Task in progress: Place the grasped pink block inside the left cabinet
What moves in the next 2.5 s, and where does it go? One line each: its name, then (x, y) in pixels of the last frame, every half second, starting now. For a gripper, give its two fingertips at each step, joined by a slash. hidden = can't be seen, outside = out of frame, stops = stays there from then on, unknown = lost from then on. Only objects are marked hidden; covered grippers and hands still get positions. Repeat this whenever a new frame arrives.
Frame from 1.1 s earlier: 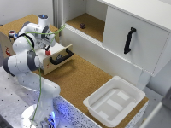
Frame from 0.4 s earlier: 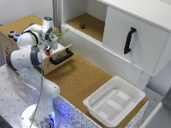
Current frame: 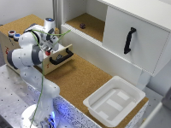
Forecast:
pink block: (48, 53) (48, 53) (49, 52) (54, 43) (64, 36) (77, 33)
gripper: (53, 51)/(46, 47) (51, 52)/(48, 49) (51, 50)/(49, 48) (55, 42)/(53, 40) (66, 34)/(64, 33) (79, 30)/(76, 29)

